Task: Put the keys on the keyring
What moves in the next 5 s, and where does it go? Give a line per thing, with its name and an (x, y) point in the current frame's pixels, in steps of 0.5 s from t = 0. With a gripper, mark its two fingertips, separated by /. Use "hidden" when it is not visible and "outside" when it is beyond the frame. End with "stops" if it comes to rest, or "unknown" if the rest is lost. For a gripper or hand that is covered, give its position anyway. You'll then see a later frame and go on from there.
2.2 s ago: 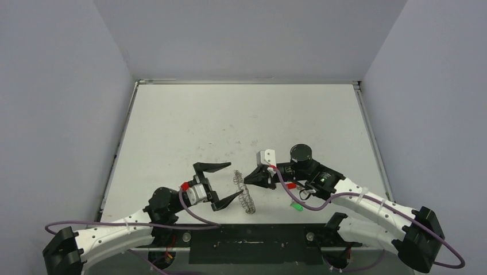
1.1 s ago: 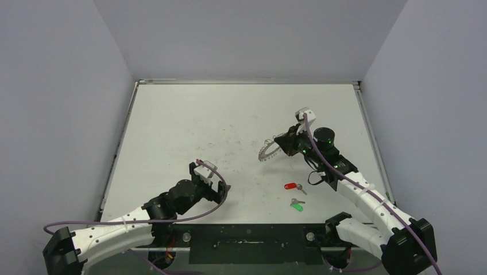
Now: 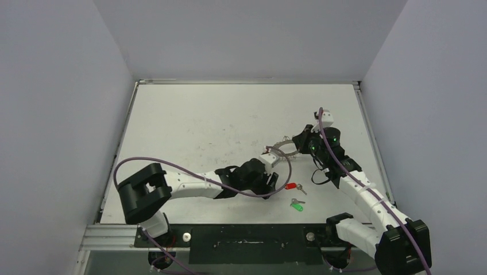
large metal keyring disc with small rings: (285, 149) (286, 149) (286, 150) (285, 150) (285, 150) (284, 150) (278, 155) (269, 164) (259, 174) (253, 180) (250, 182)
key with green tag: (297, 205) (298, 205) (298, 205) (298, 206) (296, 205) (280, 197) (253, 186) (237, 182) (234, 184) (237, 183) (241, 182)
robot's left gripper: (266, 182)/(275, 190) (289, 194)/(294, 200) (295, 198)/(299, 203) (294, 200)/(297, 204) (294, 203)/(294, 203) (282, 190)/(282, 190) (253, 178)/(253, 178) (234, 178)/(234, 178) (232, 182)/(232, 182) (243, 182)/(243, 182) (247, 183)/(247, 183)
robot's right gripper: (294, 138)/(294, 138) (296, 140)/(296, 140) (295, 140)/(295, 140) (295, 140)/(295, 140) (295, 141)/(295, 141) (294, 142)/(294, 142) (289, 144)/(289, 144) (271, 156)/(271, 156) (257, 171)/(257, 171) (249, 175)/(249, 175) (247, 176)/(247, 176)

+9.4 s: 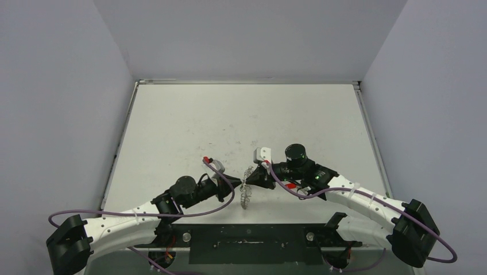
robot's left gripper: (241, 180)/(241, 180) (242, 182)/(242, 182) (243, 181)/(245, 185) (239, 183)/(241, 190) (241, 180)/(243, 186) (245, 185)/(245, 185) (244, 185)/(244, 185) (241, 184)/(241, 184) (239, 188)/(239, 188) stops
robot's right gripper: (245, 182)/(245, 182) (245, 184)/(245, 184) (246, 184)/(246, 184) (245, 185)/(245, 185) (244, 184)/(244, 184) (244, 184)/(244, 184) (245, 184)/(245, 182) (249, 184)/(249, 172) (243, 187)/(243, 179) (239, 188)/(239, 188) (239, 186)/(239, 186)

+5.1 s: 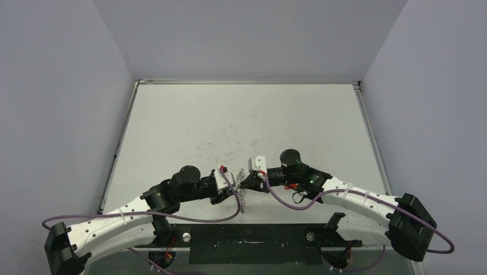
large metal keyring disc with small rings: (240, 191) (240, 191) (249, 189) (247, 188) (244, 187) (240, 188) (240, 190) (223, 197) (215, 197) (213, 195) (212, 193)
robot's left gripper: (236, 184)/(238, 190) (237, 184)/(238, 185) (239, 183)/(239, 183) (235, 179)/(238, 186) (235, 177)/(237, 181) (238, 178)/(238, 179) (238, 181)/(238, 181) (239, 180)/(239, 180) (227, 172)/(234, 182) (194, 177)/(210, 179) (187, 187)/(202, 182)
robot's right gripper: (240, 186)/(240, 186) (238, 183)/(238, 183) (238, 183)/(238, 183) (238, 181)/(238, 181) (237, 181)/(237, 181) (238, 180)/(238, 180) (240, 182)/(240, 180) (243, 183)/(244, 172) (241, 183)/(244, 171) (230, 195)/(233, 184) (219, 201)/(224, 192)

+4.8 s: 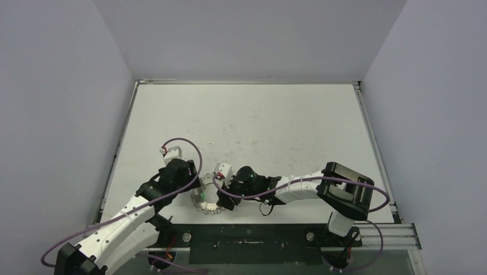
large metal keyring disc with small rings: (211, 194) (214, 191) (222, 186) (228, 185) (230, 188) (229, 188) (232, 186) (237, 180) (238, 175) (236, 176) (239, 179)
key with green tag: (204, 194) (202, 192) (206, 191) hidden (217, 170) (215, 171) (214, 171) hidden hidden (216, 178) (217, 180)
robot's left gripper: (182, 183)/(198, 179) (197, 188)/(209, 184) (207, 185)/(212, 183) (212, 175)/(216, 173) (205, 176)/(215, 173) (205, 185)/(213, 181) (212, 186)/(214, 185) (231, 187)/(239, 187) (214, 171)/(225, 172) (203, 176)/(215, 178) (206, 173)/(216, 177)
robot's right gripper: (217, 202)/(222, 192) (223, 197)/(229, 189) (225, 188)/(230, 183) (225, 191)/(231, 185) (220, 191)/(226, 185) (220, 185)/(228, 182) (214, 180)/(220, 181) (227, 176)/(235, 176) (245, 173)/(255, 170) (225, 187)/(234, 179) (236, 193)/(240, 189)

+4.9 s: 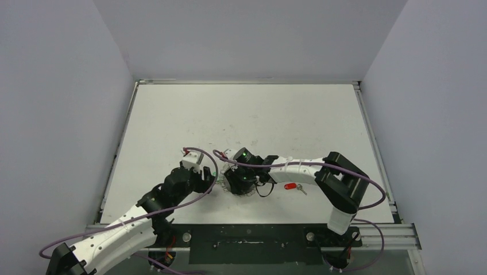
large metal keyring disc with small rings: (238, 179) (247, 182) stops
key with green tag: (215, 179) (227, 188) (227, 188) (227, 188) (228, 188) (228, 187) (228, 187) (228, 187) (228, 187) hidden (229, 191)
robot's left gripper: (204, 173)/(215, 177) (221, 179)/(227, 189) (231, 192)/(232, 200) (234, 193)/(234, 196) (237, 192)/(236, 195) (235, 192)/(235, 195) (233, 195)/(232, 199) (235, 192)/(234, 194) (237, 191)/(237, 195) (233, 184)/(234, 190) (225, 181)/(227, 188)
robot's right gripper: (233, 192)/(237, 188) (250, 191)/(258, 184) (250, 188)/(258, 182) (250, 188)/(258, 182) (251, 188)/(259, 182) (251, 188)/(258, 182) (251, 188)/(259, 182) (251, 188)/(258, 182) (248, 188)/(256, 182) (245, 192)/(250, 181) (240, 192)/(240, 187)

